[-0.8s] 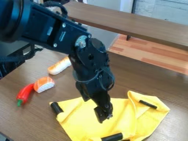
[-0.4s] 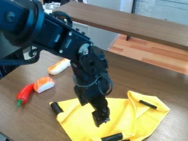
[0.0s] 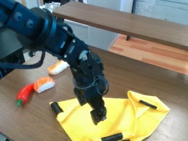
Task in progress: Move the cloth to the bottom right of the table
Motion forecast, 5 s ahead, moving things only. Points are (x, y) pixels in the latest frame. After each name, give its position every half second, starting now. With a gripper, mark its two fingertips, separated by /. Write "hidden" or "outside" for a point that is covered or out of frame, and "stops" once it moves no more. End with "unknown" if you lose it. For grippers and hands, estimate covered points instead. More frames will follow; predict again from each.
yellow cloth with black strips: (110, 118) (110, 118) (110, 118) (112, 110) (112, 101) (115, 95) (115, 110) (109, 126) (112, 125) (115, 114) (117, 102)
black robot gripper: (82, 105)/(96, 124) (87, 107)/(99, 124) (91, 111)/(102, 127) (94, 103)/(105, 116) (95, 89)/(107, 99) (98, 84)/(111, 93) (97, 97)/(110, 108) (92, 113)/(104, 127) (94, 111)/(105, 126) (98, 100)/(110, 112) (102, 88)/(115, 97)

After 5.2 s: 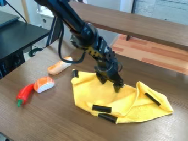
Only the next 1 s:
yellow cloth with black strips: (119, 98) (111, 121) (101, 134)
black robot gripper: (103, 84)/(117, 92) (96, 103)/(109, 114) (88, 114)/(102, 128)

